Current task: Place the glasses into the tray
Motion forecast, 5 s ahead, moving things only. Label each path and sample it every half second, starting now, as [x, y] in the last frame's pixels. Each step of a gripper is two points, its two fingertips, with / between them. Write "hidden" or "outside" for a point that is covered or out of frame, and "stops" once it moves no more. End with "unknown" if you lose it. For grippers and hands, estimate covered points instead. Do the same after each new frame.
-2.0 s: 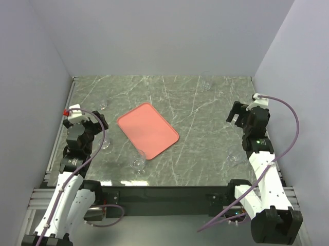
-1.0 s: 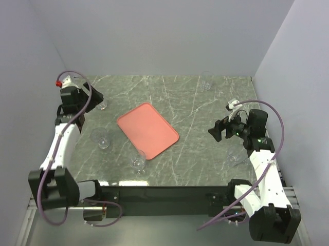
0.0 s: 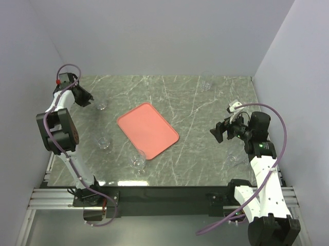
clear glass tumbler: [101, 102] [101, 101] [114, 100] [134, 101] [144, 102] [145, 103] [145, 104] stops
robot's left gripper: [90, 103]/[93, 99] [92, 102]/[92, 102] [105, 99]/[105, 99] [124, 99]/[124, 99] [136, 101]/[136, 101] [138, 102]/[138, 102] [136, 103]/[136, 103] [135, 103]/[139, 102] [125, 102]/[137, 100] [99, 113]/[112, 108] [84, 120]/[101, 113]
robot's right gripper: [211, 130]/[224, 120] [211, 130]/[224, 121] [211, 130]/[225, 120] [211, 130]/[225, 120] [211, 130]/[225, 120] [212, 130]/[225, 120] [212, 130]/[225, 120] [212, 130]/[226, 120] [212, 131]/[226, 121] [212, 132]/[225, 122] [189, 146]/[194, 132]

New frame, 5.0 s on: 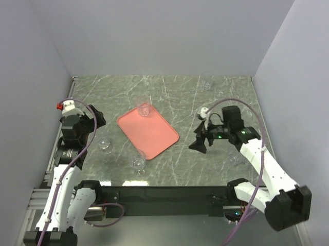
clear glass tumbler: [138, 160] [138, 160] [138, 160] [139, 162] [139, 146] [148, 124] [148, 119] [150, 118] [152, 117] stops
robot's right gripper: [189, 146]/[194, 132] [156, 149]/[160, 138] [139, 157]/[145, 148] [142, 154]/[142, 154] [135, 134]/[136, 133] [151, 118]/[151, 117] [153, 112]/[153, 112] [154, 110]/[154, 110] [155, 111]/[155, 110] stops

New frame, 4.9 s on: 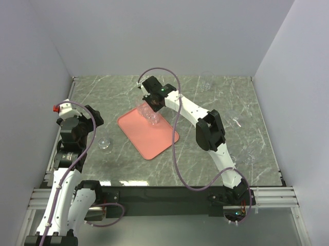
clear glass tumbler: [102, 139] [102, 139] [102, 139] [102, 139] [102, 139] [102, 139] [102, 139] [102, 139] [103, 139] [103, 136] [111, 128]
robot's left gripper: [80, 120]/[98, 111] [80, 120]/[98, 111] [80, 120]/[98, 111] [82, 120]/[99, 112] [84, 121]/[101, 113] [92, 131]/[106, 120] [89, 143]/[98, 130] [92, 146]/[99, 134] [95, 148]/[99, 141] [96, 144]/[97, 143] [102, 131]/[102, 130]
robot's right gripper: [156, 109]/[157, 109] [156, 109]/[157, 109] [155, 111]/[159, 107] [153, 108]/[161, 99] [175, 114]/[183, 105] [199, 123]/[208, 114] [205, 124]/[214, 116] stops

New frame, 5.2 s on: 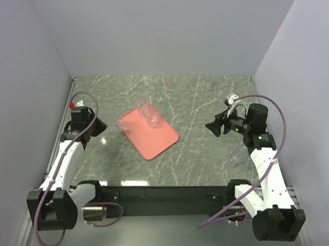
clear glass tumbler: [116, 124] [125, 120] [129, 118] [133, 115] stops
robot's left gripper: [106, 126]/[106, 126] [114, 120]/[114, 120] [119, 116]/[119, 116] [123, 113]/[124, 113] [124, 111]/[125, 111] [119, 108]/[127, 106] [102, 114]/[119, 111] [92, 115]/[110, 110] stops
robot's right gripper: [206, 124]/[215, 116] [206, 124]/[215, 116] [206, 125]/[215, 117] [206, 125]/[215, 117] [206, 125]/[215, 117] [209, 124]/[218, 116] [211, 113]/[220, 108] [216, 88]/[224, 87] [216, 81]/[223, 83] [212, 75]/[218, 77] [211, 77]/[215, 79]

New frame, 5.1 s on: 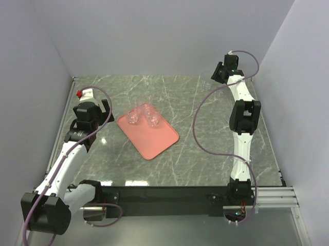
clear glass tumbler: [207, 81] [207, 81] [207, 81] [205, 81] [201, 82] [189, 91] [171, 112] [159, 126] [147, 130] [133, 129] [131, 126]
robot's left gripper: [92, 116]/[110, 112] [92, 116]/[110, 112] [91, 116]/[110, 112] [92, 116]/[110, 112] [91, 116]/[110, 112] [91, 115]/[109, 111] [89, 114]/[108, 109] [89, 114]/[108, 109] [89, 114]/[107, 109] [82, 115]/[101, 108] [82, 115]/[100, 107]
robot's right gripper: [211, 78]/[215, 80] [212, 76]/[214, 78] [212, 77]/[214, 78] [212, 78]/[213, 79] [209, 82]/[209, 82] [201, 80]/[201, 80] [176, 103]/[176, 103] [160, 118]/[160, 118] [149, 120]/[149, 120] [135, 121]/[135, 121] [132, 118]/[132, 118]

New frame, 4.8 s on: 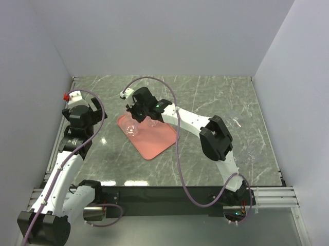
robot's right gripper: [133, 117]/[133, 117] [132, 119]/[134, 117] [132, 116]/[135, 112] [169, 106]/[172, 100] [218, 107]/[224, 106] [242, 114]/[246, 117] [242, 116]/[245, 121] [240, 117]/[242, 121] [239, 115]/[241, 119] [239, 114]/[239, 114] [237, 112]/[237, 112]

